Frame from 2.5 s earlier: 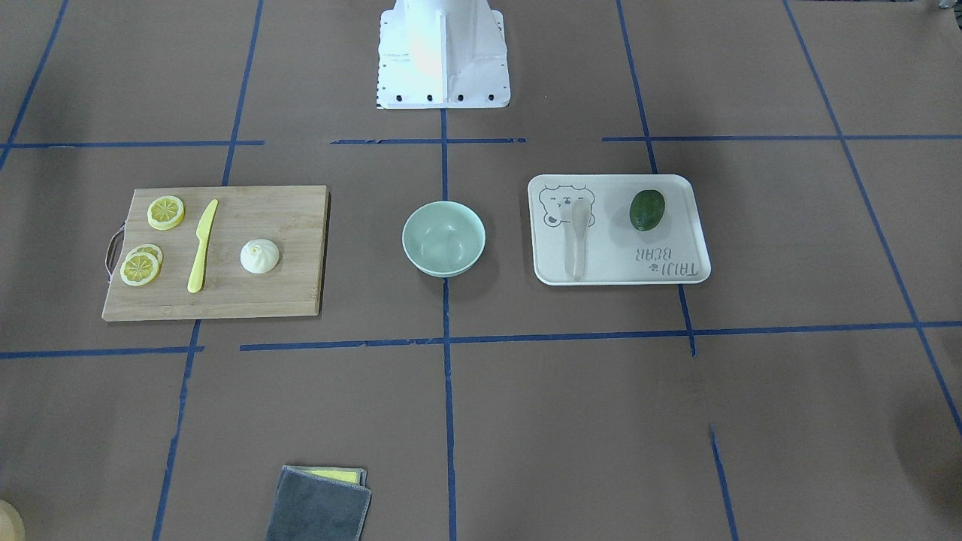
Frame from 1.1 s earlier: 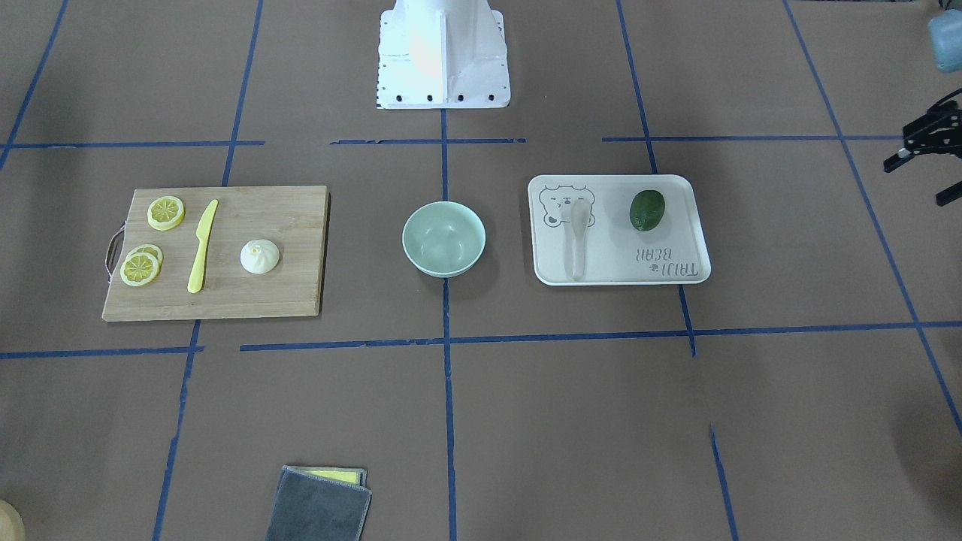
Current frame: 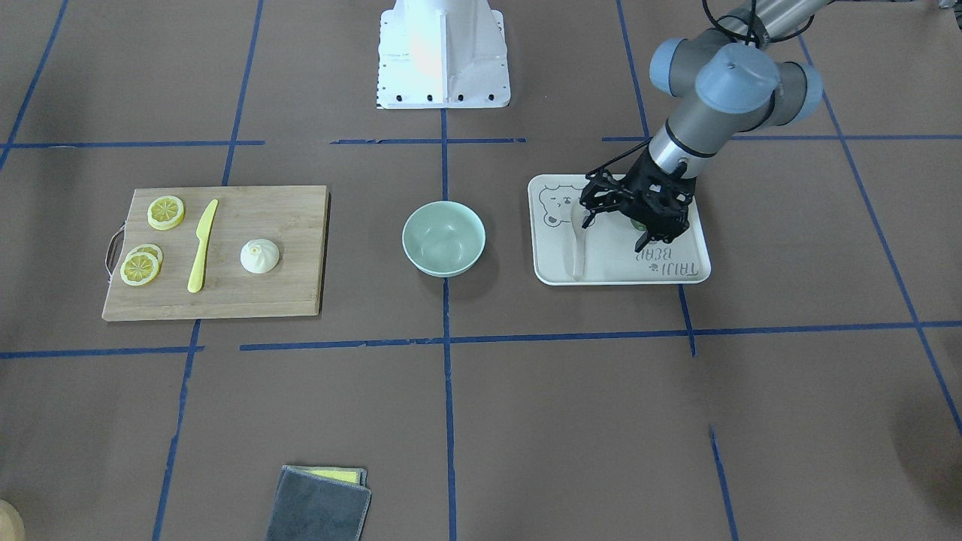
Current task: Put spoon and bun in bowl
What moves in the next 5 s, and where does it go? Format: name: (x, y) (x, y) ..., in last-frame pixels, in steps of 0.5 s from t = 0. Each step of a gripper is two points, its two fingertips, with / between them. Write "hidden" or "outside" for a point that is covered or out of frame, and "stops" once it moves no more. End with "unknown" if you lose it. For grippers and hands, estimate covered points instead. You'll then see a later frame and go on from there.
white spoon: (579, 236) (579, 236) (579, 236) (579, 236) (578, 236) (575, 236) (526, 233) (482, 232) (465, 246) (452, 257) (447, 258)
robot's left gripper: (636, 247)/(588, 224) (613, 258)/(567, 243) (599, 253)/(562, 241) (591, 250)/(564, 241) (581, 248)/(571, 245) (577, 244)/(569, 242) (547, 225)/(538, 223) (479, 237)/(470, 235) (460, 248)/(451, 246) (465, 248)/(443, 243) (483, 247)/(443, 239)

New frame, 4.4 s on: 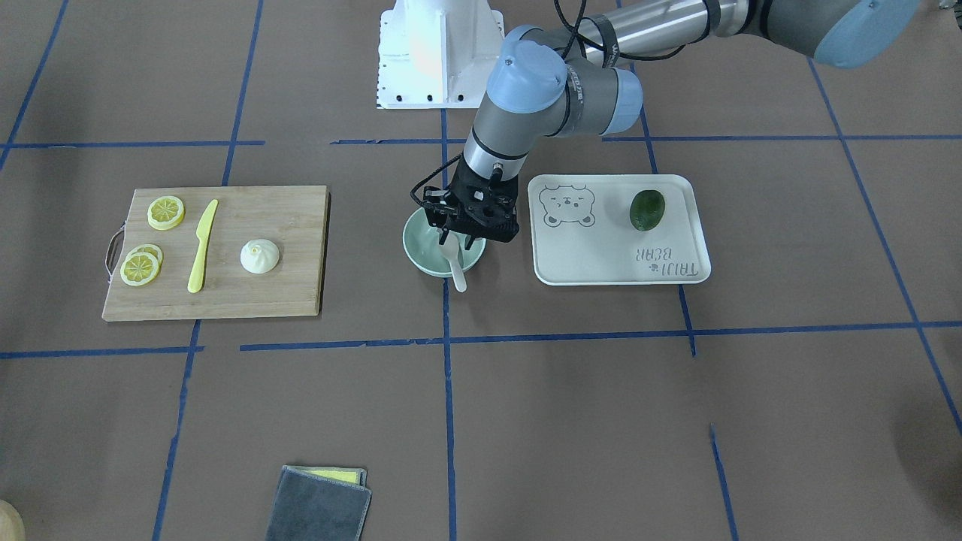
white bun: (260, 255) (260, 255) (260, 255) (260, 255) (260, 255) (260, 255) (259, 255) (283, 250) (320, 241) (357, 232) (390, 233)
robot's left gripper: (461, 247)/(448, 245) (477, 247)/(437, 239) (532, 246)/(493, 234) (595, 233)/(556, 218) (600, 232)/(558, 216) (599, 233)/(558, 216) (600, 233)/(557, 216) (600, 233)/(556, 217) (602, 232)/(558, 215) (619, 220)/(576, 203) (628, 218)/(585, 201)
robot's right gripper: outside outside (61, 179)/(5, 193) (218, 211)/(162, 220) (283, 237)/(229, 242) (284, 250)/(231, 252) (282, 253)/(235, 254) (280, 255)/(251, 255) (296, 251)/(268, 251) (371, 234)/(344, 233) (451, 218)/(423, 216)

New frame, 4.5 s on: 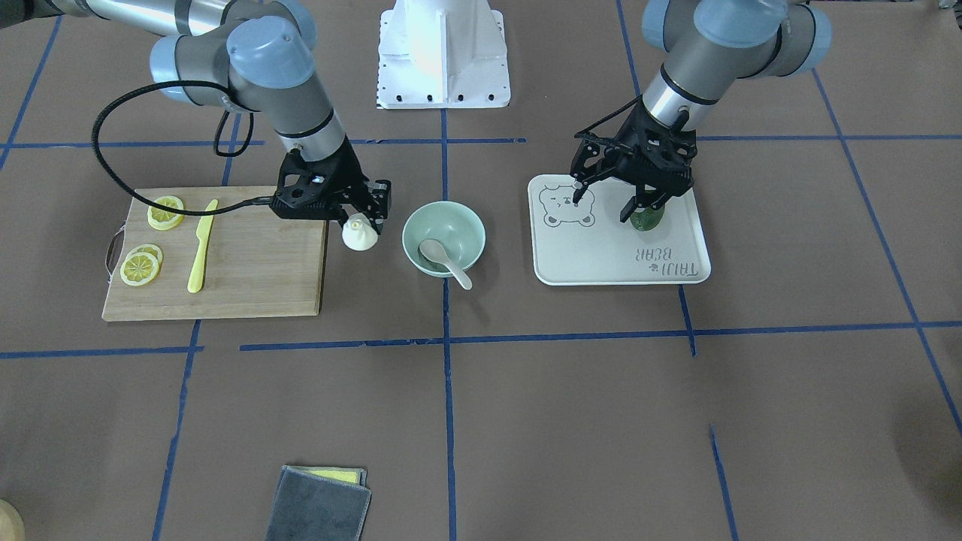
white bun: (359, 231) (392, 233) (425, 235) (449, 236) stops
robot's left gripper: (620, 219)/(577, 202) (628, 218)/(585, 201) (629, 219)/(586, 203) (638, 223)/(595, 207) (813, 257)/(759, 239) outside/(935, 209) outside outside outside outside outside/(960, 160)
robot's right gripper: (378, 232)/(350, 231) (454, 218)/(426, 216) (462, 225)/(433, 223) (471, 221)/(421, 217) (368, 227)/(315, 224) (198, 200)/(142, 202) (39, 187)/outside outside outside outside outside

